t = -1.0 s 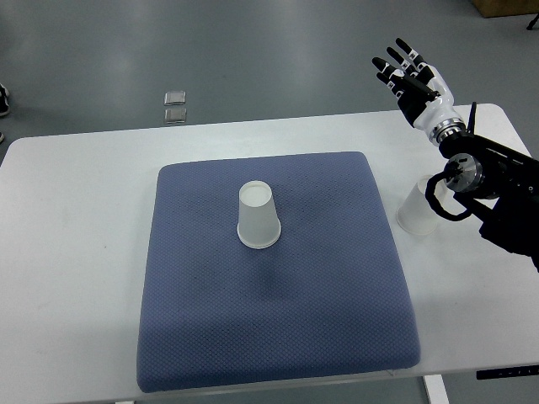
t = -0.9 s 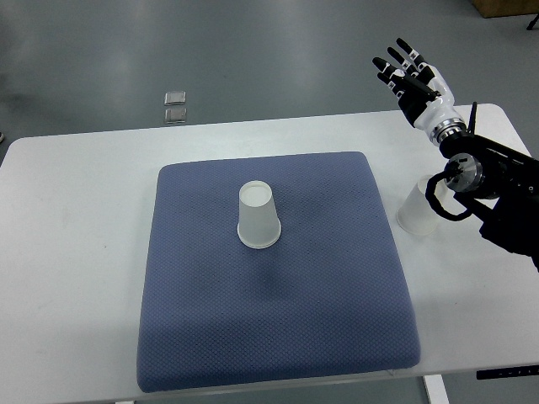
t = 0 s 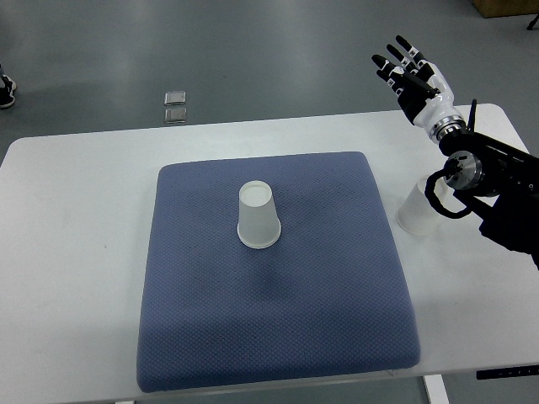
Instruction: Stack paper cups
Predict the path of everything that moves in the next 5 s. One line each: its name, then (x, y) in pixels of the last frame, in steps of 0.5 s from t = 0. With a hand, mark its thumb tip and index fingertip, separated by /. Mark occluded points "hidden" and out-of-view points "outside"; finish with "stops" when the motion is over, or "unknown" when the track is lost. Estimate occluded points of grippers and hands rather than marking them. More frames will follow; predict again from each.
white paper cup: (422, 205) (422, 205) (422, 205) (422, 205) (422, 205) (422, 205) (422, 205) (422, 205) (421, 207) (418, 196) (396, 155)
white and black robot hand: (373, 58)/(398, 37) (378, 39)/(405, 15) (390, 34)/(408, 4) (405, 99)/(390, 40) (457, 176)/(406, 143) (443, 202)/(392, 173) (444, 215)/(396, 183) (432, 219)/(389, 193) (427, 217)/(398, 199) (424, 204)/(400, 191) (403, 163)/(377, 150)

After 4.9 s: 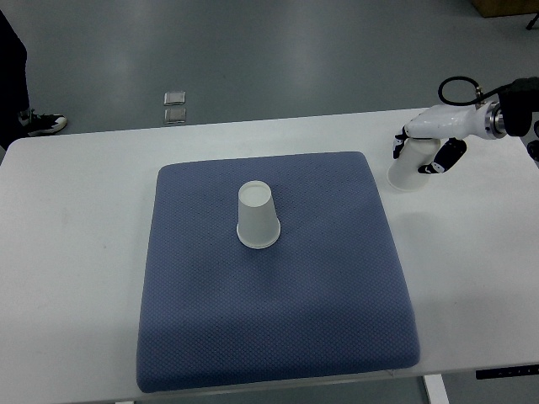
white paper cup: (414, 162) (330, 129) (293, 151) (255, 173) (257, 180) (257, 195) (258, 211) stops
white and black robot hand: (419, 170)/(395, 157) (339, 135)/(308, 126) (302, 156)/(270, 150) (265, 178)/(233, 174) (271, 186)/(236, 181) (279, 189)/(238, 179) (289, 161)/(251, 145) (324, 115)/(306, 97) (360, 69)/(361, 50) (382, 35)/(398, 15) (379, 48)/(392, 32)

